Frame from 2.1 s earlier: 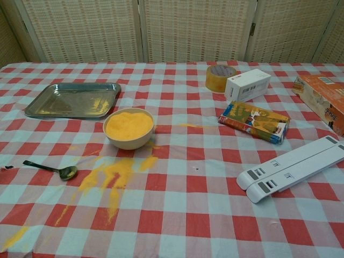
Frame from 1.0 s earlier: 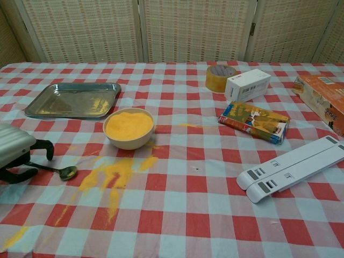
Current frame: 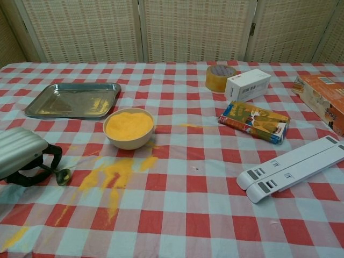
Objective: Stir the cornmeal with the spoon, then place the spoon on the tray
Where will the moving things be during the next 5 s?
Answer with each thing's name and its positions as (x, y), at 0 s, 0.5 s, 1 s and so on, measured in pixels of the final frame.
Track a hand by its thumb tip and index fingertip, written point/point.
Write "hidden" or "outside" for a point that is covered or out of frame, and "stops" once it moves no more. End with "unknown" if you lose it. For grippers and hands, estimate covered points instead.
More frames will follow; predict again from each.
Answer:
dark metal spoon: (53, 171) (50, 167) (49, 162) (55, 151) (77, 116) (106, 103) (115, 109) (116, 114) (116, 116) stops
silver robot hand with black fingers: (50, 172)/(53, 169) (45, 166)/(48, 162) (44, 159)/(46, 155) (49, 149)/(52, 145) (73, 116)/(75, 111) (99, 102)/(102, 99) (108, 108)/(110, 103) (104, 111)/(108, 104) (94, 108)/(103, 99) (86, 100)/(100, 92) (88, 103)/(100, 103)

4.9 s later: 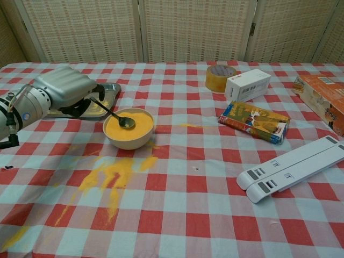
dark metal spoon: (116, 116) (111, 119) (108, 120) stops
silver robot hand with black fingers: (89, 101)/(102, 100) (86, 112)/(94, 114) (80, 113)/(91, 103) (67, 117)/(81, 99) (70, 124)/(79, 112) (80, 126)/(88, 116) (81, 123)/(87, 117) (82, 123)/(86, 117) (81, 123)/(88, 114) (83, 122)/(88, 114) (84, 121)/(87, 115)

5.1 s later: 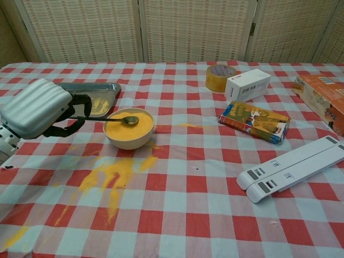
silver robot hand with black fingers: (84, 121)/(87, 116) (84, 120)/(85, 117) (83, 119)/(83, 116) (77, 117)/(78, 113) (78, 108)/(79, 104) (80, 111)/(82, 107) (81, 114)/(83, 111) (78, 108)/(80, 105) (78, 103)/(80, 99) (78, 107)/(80, 104) (72, 116)/(74, 113)

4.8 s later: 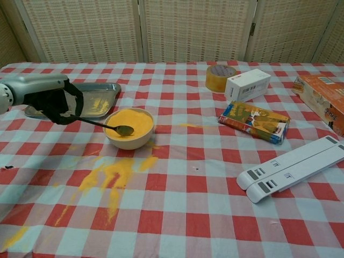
dark metal spoon: (105, 126) (96, 117) (100, 114) (107, 119) (108, 119) (107, 115) (113, 105) (110, 106) (111, 116) (112, 112) (107, 104)
silver robot hand with black fingers: (75, 118)/(77, 114) (68, 113)/(70, 110) (71, 110)/(73, 106) (78, 111)/(80, 107) (79, 110)/(82, 107) (80, 104)/(82, 100) (84, 96)/(87, 92) (81, 97)/(84, 94) (82, 108)/(85, 104) (83, 100)/(86, 96) (81, 91)/(83, 88)

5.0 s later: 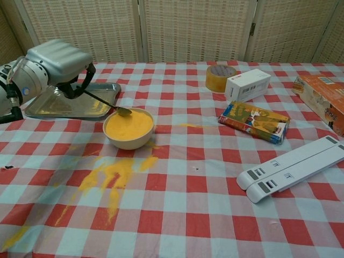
dark metal spoon: (107, 104) (107, 109) (107, 116) (109, 120) (107, 123) (105, 118) (113, 108) (109, 100) (96, 87) (74, 77) (76, 94)
silver robot hand with black fingers: (81, 91)/(83, 88) (80, 98)/(83, 95) (79, 103)/(82, 100) (80, 105)/(83, 102) (80, 110)/(82, 106) (79, 102)/(82, 99) (87, 94)/(90, 90) (79, 88)/(81, 84) (63, 80)/(66, 76) (43, 76)/(45, 72) (49, 93)/(51, 89)

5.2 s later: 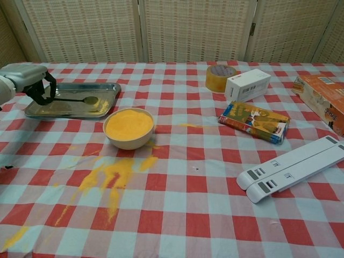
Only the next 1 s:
dark metal spoon: (76, 101) (80, 110) (78, 110)
silver robot hand with black fingers: (51, 100)/(53, 96) (62, 101)/(73, 74) (7, 120)/(25, 71)

